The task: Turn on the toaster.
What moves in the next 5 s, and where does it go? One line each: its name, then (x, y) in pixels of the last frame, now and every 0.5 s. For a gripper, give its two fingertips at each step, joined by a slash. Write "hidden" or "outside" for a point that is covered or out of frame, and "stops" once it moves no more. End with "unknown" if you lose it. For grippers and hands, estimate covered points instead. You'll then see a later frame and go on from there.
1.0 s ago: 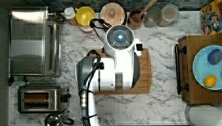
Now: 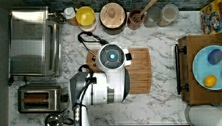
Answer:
black toaster lever: (65, 99) (65, 99) (65, 99) (65, 99) (65, 98) (66, 97) (67, 96) stops
gripper: (106, 66)/(103, 64) (89, 73)/(86, 72) (75, 88)/(71, 88) (68, 100)/(65, 100) (66, 99)/(63, 99) (68, 98)/(66, 99) (71, 96)/(68, 97) stops

